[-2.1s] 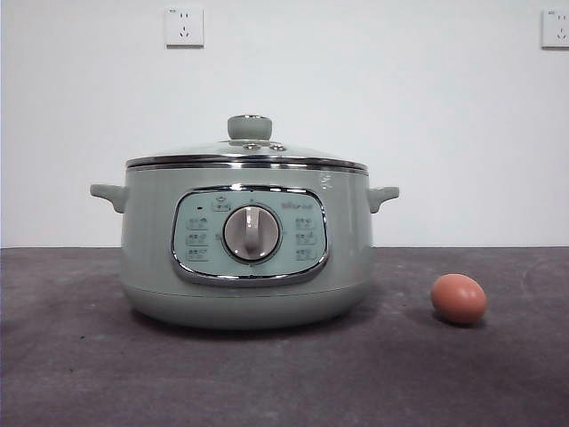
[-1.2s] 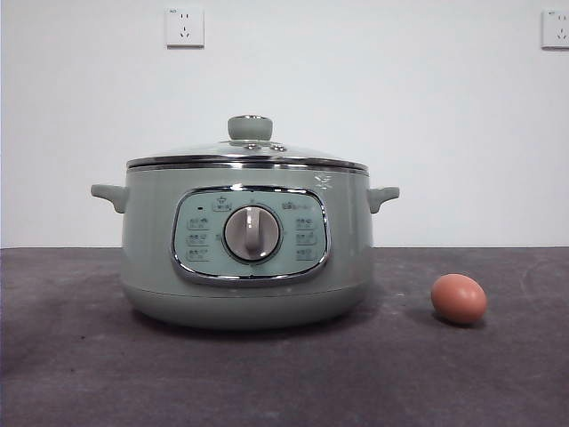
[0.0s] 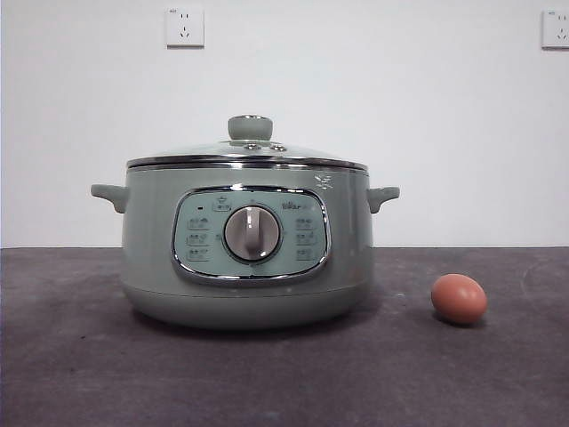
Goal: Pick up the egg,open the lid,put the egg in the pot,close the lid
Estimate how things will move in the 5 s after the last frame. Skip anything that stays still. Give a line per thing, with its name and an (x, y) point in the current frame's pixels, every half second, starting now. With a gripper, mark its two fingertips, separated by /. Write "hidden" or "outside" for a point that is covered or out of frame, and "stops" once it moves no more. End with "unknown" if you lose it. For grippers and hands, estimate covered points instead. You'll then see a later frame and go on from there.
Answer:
brown egg: (459, 299) (459, 299) (459, 299) (460, 299) (471, 255) (519, 109) (561, 22) (567, 16) (567, 16) (535, 10) (480, 0)
glass pot lid with green knob: (247, 150) (247, 150) (247, 150) (247, 150) (247, 150) (247, 150) (247, 150) (247, 150) (247, 150) (221, 98) (178, 11)
left gripper: outside outside outside outside outside outside (216, 109)/(272, 85) (220, 126)/(275, 108) (228, 135)/(272, 126) outside outside
right gripper: outside (446, 218)/(533, 241) (427, 278)/(503, 286) (428, 302)/(488, 303) (445, 266)/(497, 264) (492, 115)/(542, 114) (543, 21)/(567, 20) (555, 13)/(567, 12) (554, 13)/(567, 12) outside outside

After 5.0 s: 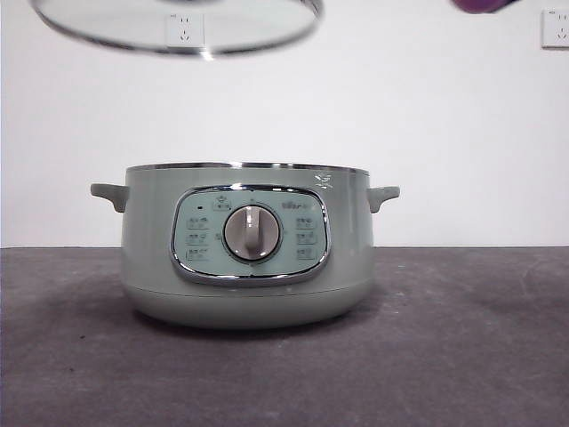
brown egg: (477, 0) (293, 101) hidden hidden hidden hidden hidden hidden hidden hidden hidden
glass pot lid with green knob: (176, 7) hidden hidden hidden hidden (189, 48) (229, 118) (240, 142) (246, 148) (249, 150) (250, 150)
left gripper: outside outside outside outside outside outside (215, 87)/(254, 85) (226, 118)/(264, 114) (231, 128)/(268, 123) (233, 132)/(271, 127) (229, 137)/(275, 129)
right gripper: outside (269, 106)/(307, 122) (241, 236)/(281, 244) (233, 225)/(286, 235) outside outside outside outside outside outside outside

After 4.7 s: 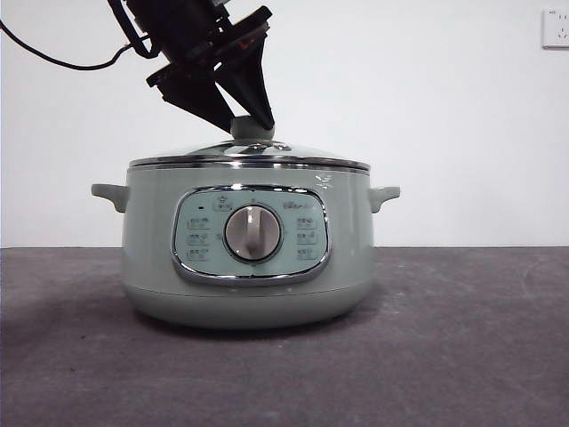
left gripper: (234, 133)/(271, 128) (224, 139)/(278, 128) (203, 81)/(261, 53) outside outside outside outside outside outside outside outside

